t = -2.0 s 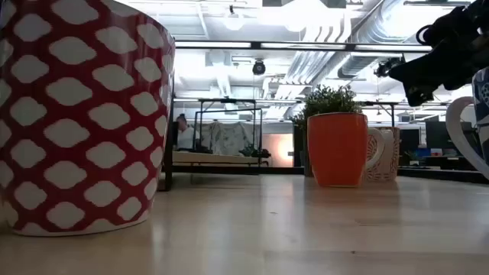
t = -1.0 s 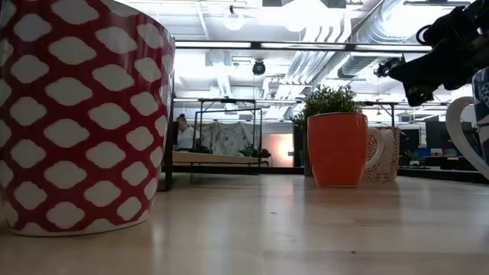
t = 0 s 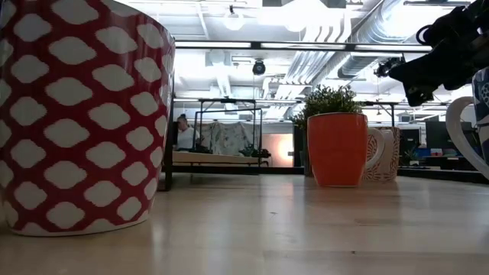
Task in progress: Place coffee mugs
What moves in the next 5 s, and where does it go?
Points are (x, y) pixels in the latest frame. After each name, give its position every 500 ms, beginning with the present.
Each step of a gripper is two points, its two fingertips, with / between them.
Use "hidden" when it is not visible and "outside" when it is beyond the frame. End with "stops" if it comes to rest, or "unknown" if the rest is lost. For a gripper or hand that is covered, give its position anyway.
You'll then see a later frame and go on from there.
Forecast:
robot's left gripper: (102, 6)/outside (112, 16)/(106, 8) (121, 26)/(117, 18) (128, 37)/(126, 30) (115, 8)/(113, 0) outside outside outside outside outside outside
robot's right gripper: (390, 75)/(390, 75) (390, 75)/(390, 75) (390, 75)/(390, 75) (387, 76)/(387, 76) (384, 67)/(384, 67) (378, 67)/(378, 67) (379, 76)/(379, 76) (380, 78)/(380, 78) (380, 78)/(380, 78) (380, 78)/(380, 78) (384, 76)/(384, 76)

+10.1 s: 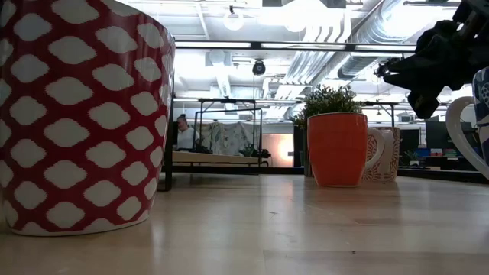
dark green mug: hidden hidden hidden hidden (181, 104) (183, 114) (186, 123) (188, 127) stops
robot's left gripper: outside outside outside (169, 54)/(169, 54) (190, 98)/(190, 98) (202, 114)/(202, 114) (201, 114)/(201, 114) (198, 117)/(198, 117) (197, 122)/(199, 122) (201, 108)/(208, 105) (199, 38)/(206, 28)

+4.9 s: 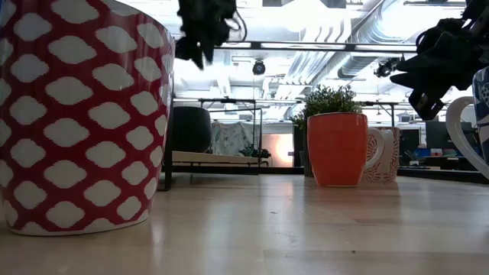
white mug with red floral pattern: (380, 154) (380, 154) (380, 154) (380, 154) (380, 154) (380, 154) (380, 154) (380, 154) (381, 154) (387, 143) (377, 93)
robot's left gripper: (199, 59)/(206, 52) outside outside outside outside outside outside stops
robot's right gripper: (397, 71)/(393, 80) (396, 73)/(392, 81) (394, 68)/(390, 77) (394, 68)/(390, 77) (387, 38)/(384, 45) (382, 78)/(384, 81) (370, 115)/(377, 118) (364, 140)/(371, 141) (362, 148)/(367, 148) (370, 142)/(370, 143) (367, 72)/(367, 72)

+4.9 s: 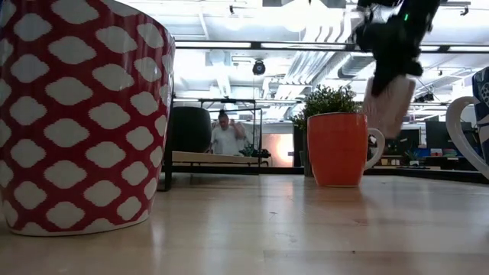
white mug with red floral pattern: (387, 106) (335, 41) (267, 47) (229, 80) (220, 107) (224, 117) (236, 124) (239, 133) stops
robot's right gripper: (373, 91)/(373, 91) (322, 24)/(322, 24) (257, 34)/(257, 34) (222, 70)/(222, 70) (213, 98)/(213, 98) (219, 110)/(219, 110) (231, 116)/(231, 116) (234, 126)/(234, 126) (234, 127)/(235, 127) (229, 116)/(231, 117) (203, 82)/(205, 86)

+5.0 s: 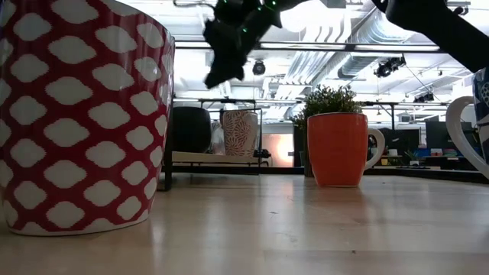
robot's right gripper: (203, 82)/(205, 86) (179, 91)/(181, 95) (174, 98)/(176, 101) (181, 108)/(184, 110) (193, 115)/(196, 117) (201, 120)/(204, 121) (178, 103)/(181, 107) (178, 101)/(181, 104) (190, 110)/(193, 112) (195, 114)/(198, 115) (199, 87)/(201, 93)

